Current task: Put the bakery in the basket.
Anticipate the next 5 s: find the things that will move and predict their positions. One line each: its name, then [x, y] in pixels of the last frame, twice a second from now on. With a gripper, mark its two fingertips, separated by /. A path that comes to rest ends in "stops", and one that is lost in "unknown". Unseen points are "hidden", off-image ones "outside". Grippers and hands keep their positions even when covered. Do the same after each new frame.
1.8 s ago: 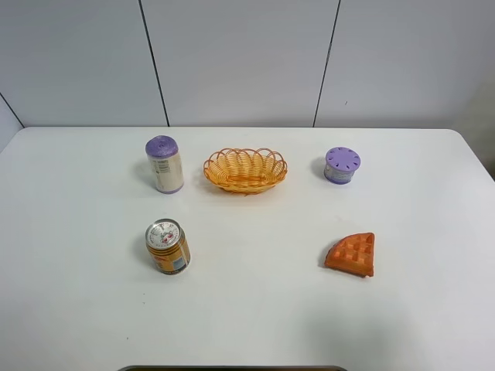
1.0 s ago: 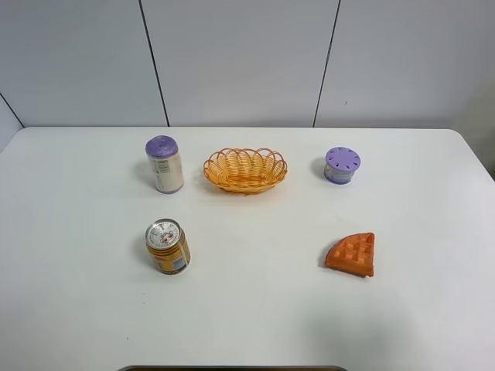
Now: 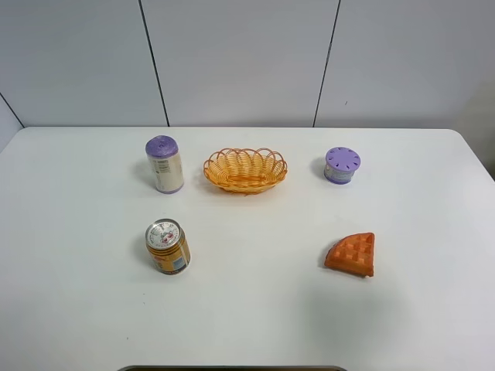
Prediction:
black robot gripper: outside outside [451, 192]/[454, 186] [392, 209]/[395, 194] [363, 241]/[365, 215] [363, 269]/[362, 231] [357, 273]/[357, 236] [357, 276]/[357, 239] [359, 274]/[358, 243] stops

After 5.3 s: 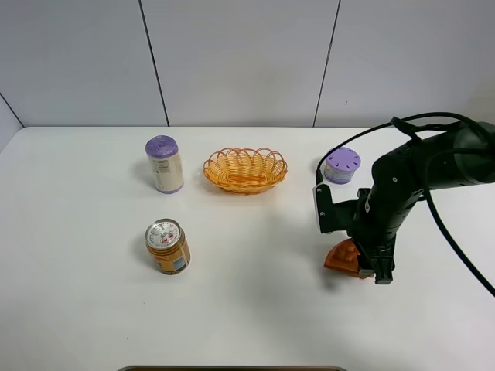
orange-brown waffle wedge: [351, 257] [351, 257] [354, 244] [355, 212] [335, 152] [291, 114] [253, 114] [241, 130] [240, 144] [238, 153] [238, 161]
black robot gripper: [361, 272]/[360, 246] [361, 272]/[360, 245] [364, 260]/[363, 233] [364, 231]/[367, 204] [331, 172]/[343, 154] [283, 133]/[297, 119] [245, 129]/[258, 118] [232, 143]/[246, 132] [229, 157]/[244, 145] [225, 164]/[241, 151] [221, 166]/[235, 150]

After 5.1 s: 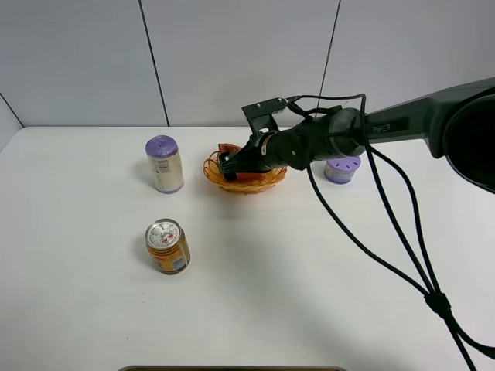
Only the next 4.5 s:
black robot gripper: [220, 166]/[234, 150] [220, 148]/[231, 136] outside outside outside outside outside outside outside outside

